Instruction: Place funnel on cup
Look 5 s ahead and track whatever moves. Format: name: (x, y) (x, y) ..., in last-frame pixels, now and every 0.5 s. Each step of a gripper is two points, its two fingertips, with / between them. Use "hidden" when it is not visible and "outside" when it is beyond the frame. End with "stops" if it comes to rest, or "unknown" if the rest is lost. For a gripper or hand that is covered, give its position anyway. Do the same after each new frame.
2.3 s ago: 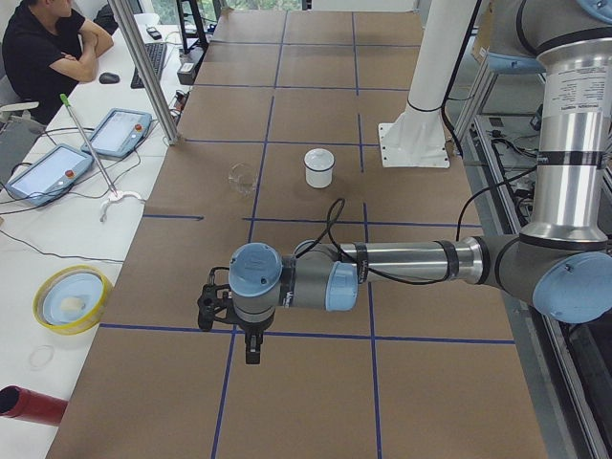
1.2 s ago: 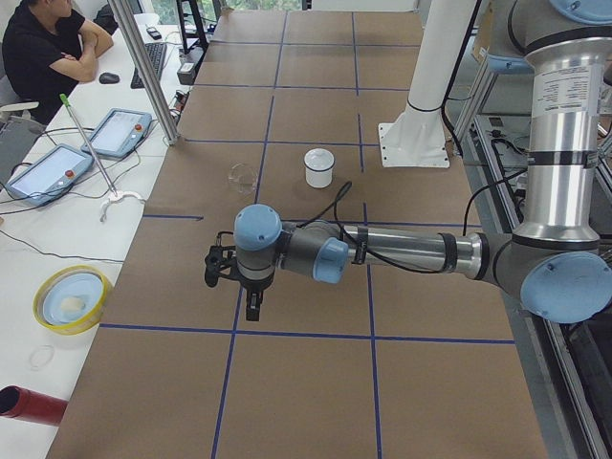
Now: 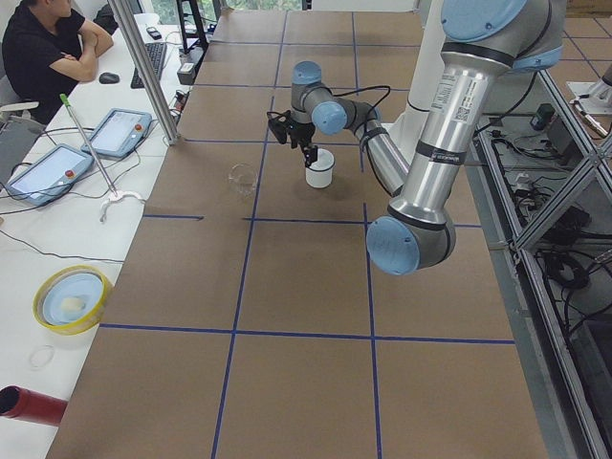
white round lid: (318, 159) (318, 159) (318, 159) (318, 159) (317, 157) (311, 148) (305, 159) (301, 196) (299, 251) (301, 247) (306, 231)
robot's left gripper: (307, 168)/(295, 150) (320, 159)/(307, 144) (322, 161)/(310, 147) (324, 161)/(313, 148) (324, 160)/(315, 149) (322, 153)/(317, 147) (308, 147)/(304, 140) (303, 198)/(301, 190) (301, 261)/(300, 251) (298, 252)/(296, 243) (310, 225)/(306, 217)

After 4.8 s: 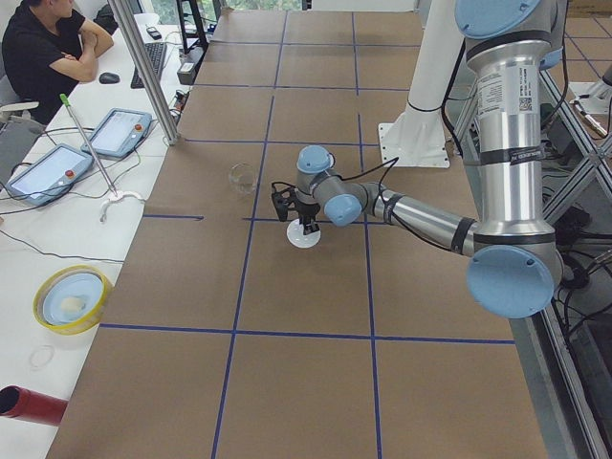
white round lid: (303, 233) (312, 226) (320, 218) stops
robot's left gripper: (307, 233)/(303, 225) (320, 215)/(316, 208) (326, 213)/(322, 205) (325, 209)/(316, 191) (291, 206)/(281, 186) (266, 188)/(252, 168) (246, 177)/(229, 157) (239, 175)/(222, 156) (243, 177)/(226, 159) (241, 176)/(225, 160) (237, 175)/(227, 165)

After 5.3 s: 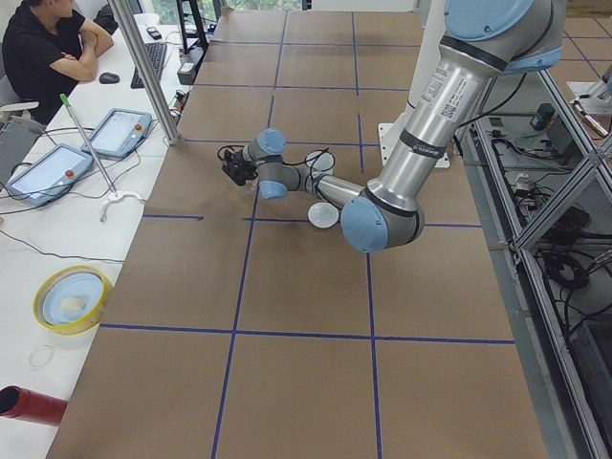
clear glass funnel: (243, 179) (246, 165) (250, 151) (256, 138) (292, 141) (318, 145) (321, 149) (320, 155) stops
robot's left gripper: (237, 175)/(229, 167) (233, 171)/(232, 170) (224, 145)/(222, 144) (243, 127)/(242, 126) (283, 135)/(282, 134) (306, 141)/(305, 140) (308, 146)/(306, 146) (309, 152)/(308, 151) (307, 155)/(306, 154) (309, 155)/(307, 155) (315, 153)/(299, 146)

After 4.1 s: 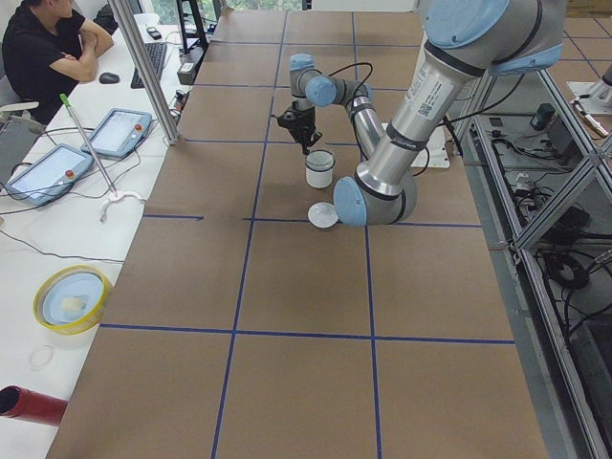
robot's left gripper: (307, 155)/(306, 155) (311, 156)/(306, 154) (313, 152)/(296, 144) (279, 167)/(269, 150) (250, 232)/(251, 208) (240, 304)/(251, 274) (252, 329)/(262, 295) (259, 337)/(266, 300) (266, 344)/(269, 306) (262, 346)/(267, 308) (259, 345)/(264, 307)

